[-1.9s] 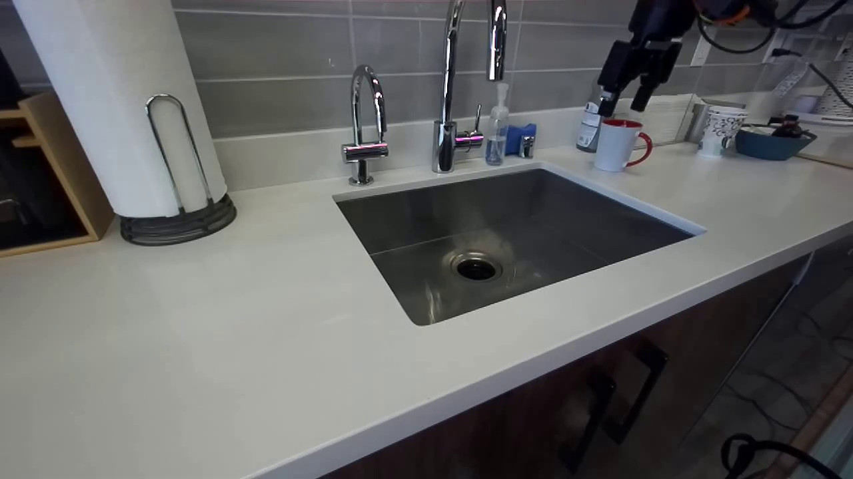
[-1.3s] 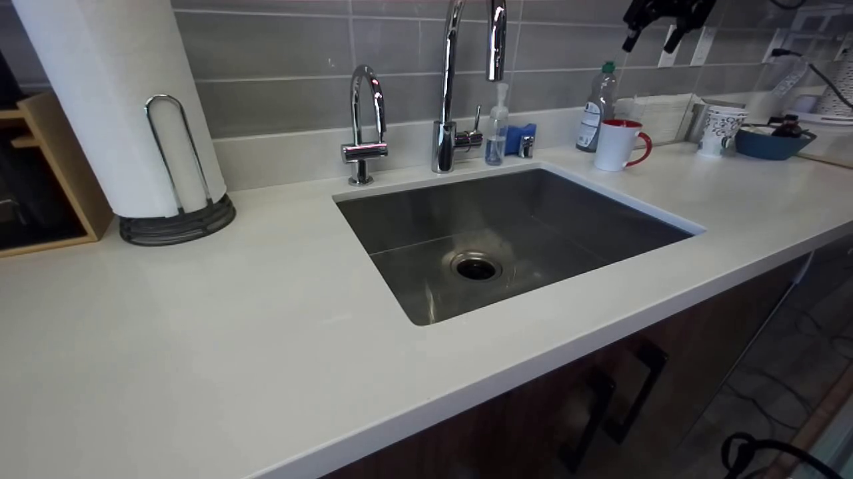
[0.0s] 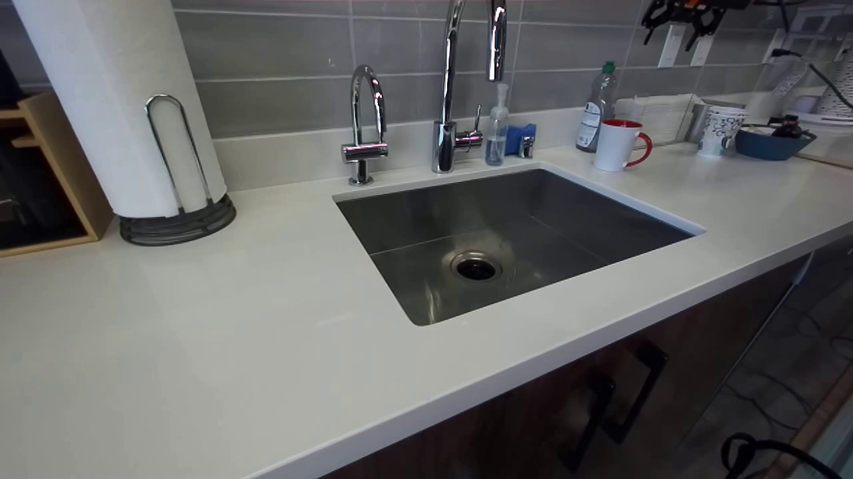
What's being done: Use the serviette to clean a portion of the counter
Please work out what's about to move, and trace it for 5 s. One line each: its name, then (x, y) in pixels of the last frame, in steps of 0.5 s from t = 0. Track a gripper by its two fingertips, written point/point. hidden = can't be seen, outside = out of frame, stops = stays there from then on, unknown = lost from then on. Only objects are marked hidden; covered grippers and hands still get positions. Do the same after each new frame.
gripper: (686, 49)/(648, 44) (686, 61)/(649, 55) (675, 74)/(645, 69) (656, 89)/(644, 87) (651, 98)/(643, 97) (646, 102)/(645, 102) (646, 103)/(645, 102) (648, 103)/(648, 103) (647, 102)/(647, 102) (651, 89)/(650, 89) (656, 85)/(650, 84)

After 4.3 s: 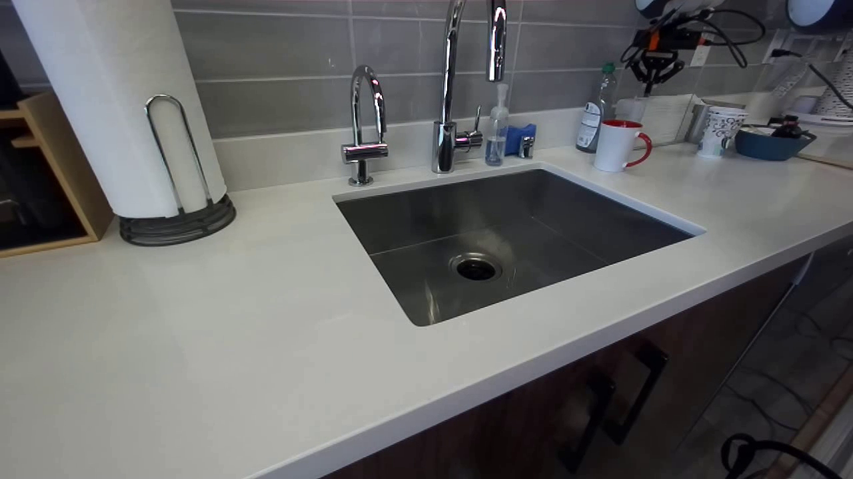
gripper: (649, 96)/(648, 96) (654, 83)/(654, 83) (656, 90)/(639, 89) (653, 102)/(630, 100) (642, 102)/(637, 102) (642, 99)/(640, 99) (644, 95)/(642, 95) (646, 92)/(643, 92) (649, 92)/(641, 91) stops

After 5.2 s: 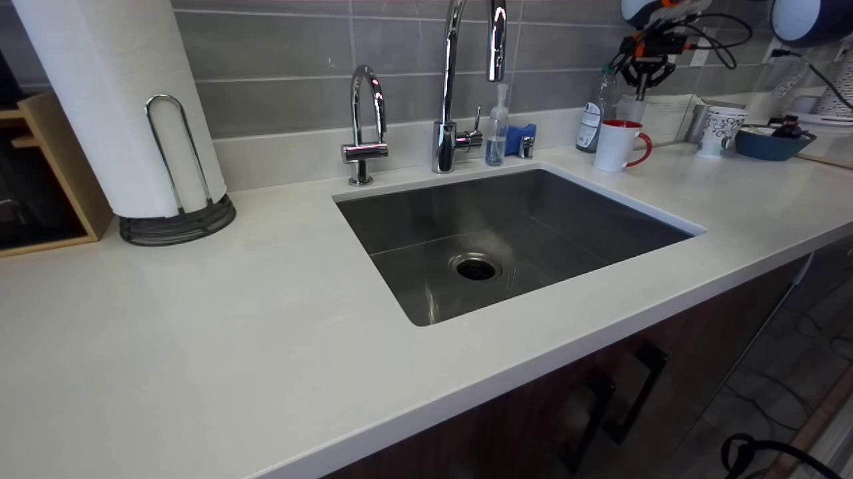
white paper serviette: (660, 101) (660, 99) (663, 89) (681, 76) (687, 87) (710, 92) (711, 106) (707, 125) (698, 150) (672, 161) (651, 169)
gripper: (644, 99)/(639, 99) (641, 97)/(641, 97) (649, 73)/(649, 73) (671, 59)/(671, 59) (703, 52)/(702, 52) (737, 49)/(737, 49) (734, 52)/(733, 52) (721, 84)/(720, 85) (701, 124)/(701, 124) (653, 141)/(652, 141) (630, 151)/(629, 151)

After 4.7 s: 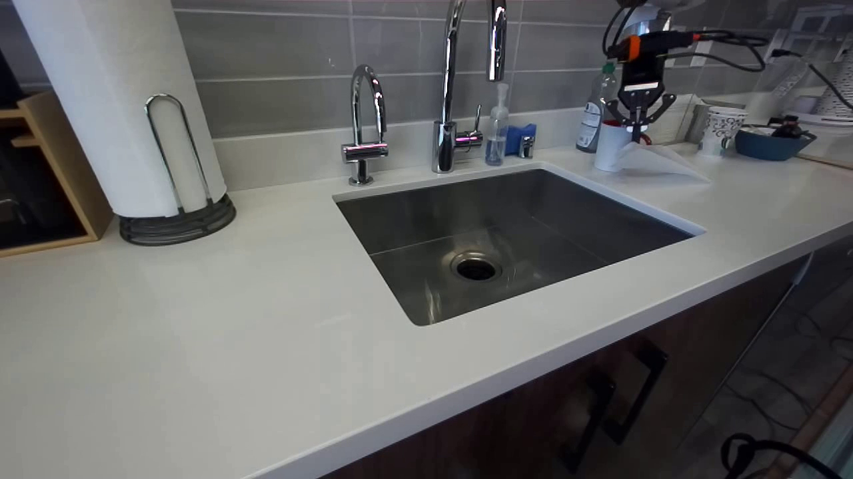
white paper serviette: (658, 164) (648, 173) (648, 177) stops
gripper: (638, 145)/(638, 145) (631, 155)/(619, 155) (662, 139)/(625, 145) (698, 113)/(653, 126) (688, 118)/(646, 129) (671, 146)/(635, 149) (684, 146)/(650, 145) (666, 163)/(637, 163) (634, 175)/(623, 175) (626, 176)/(625, 176) (623, 177)/(622, 177)

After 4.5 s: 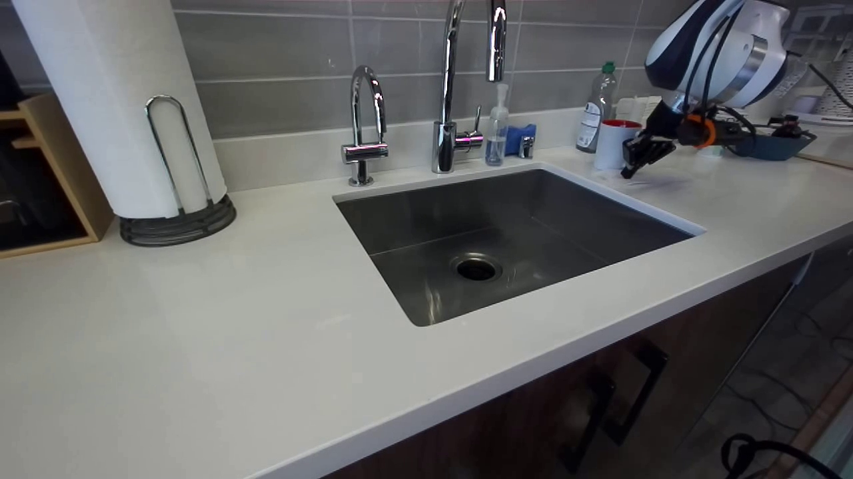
white paper serviette: (648, 177) (641, 176) (634, 176) (637, 177) (647, 178) (633, 173) (614, 179) (625, 182) (669, 184) (662, 180) (639, 176)
gripper: (626, 176)/(625, 176) (622, 177)/(622, 177) (604, 179)/(604, 179) (607, 183)/(607, 183) (623, 181)/(623, 181) (614, 175)/(614, 175) (593, 178)/(592, 178) (604, 182)/(604, 181) (641, 185)/(640, 184) (637, 181)/(637, 181) (613, 177)/(613, 177)

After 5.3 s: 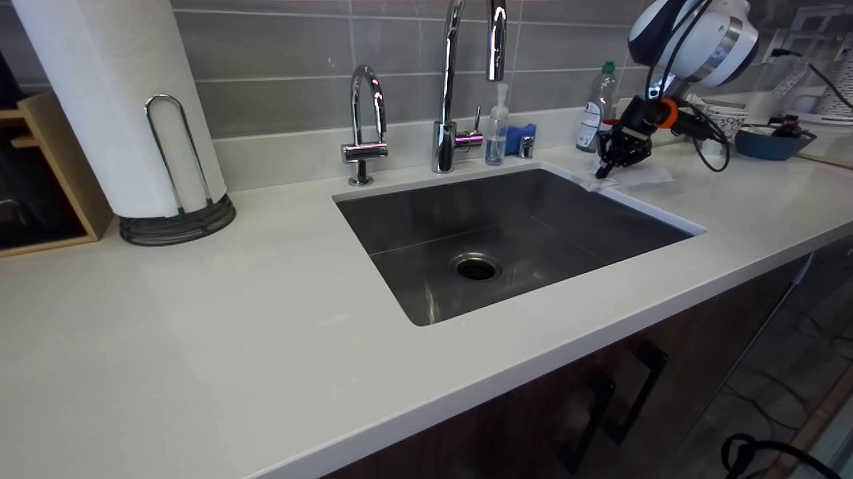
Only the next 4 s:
white paper serviette: (625, 178) (621, 187) (647, 183) (646, 178) stops
gripper: (601, 179)/(601, 179) (607, 185)/(607, 185) (627, 183)/(626, 183) (622, 174)/(621, 174) (611, 174)/(611, 174) (617, 175)/(598, 171) (640, 163)/(606, 158) (669, 139)/(637, 140) (711, 95)/(688, 92)

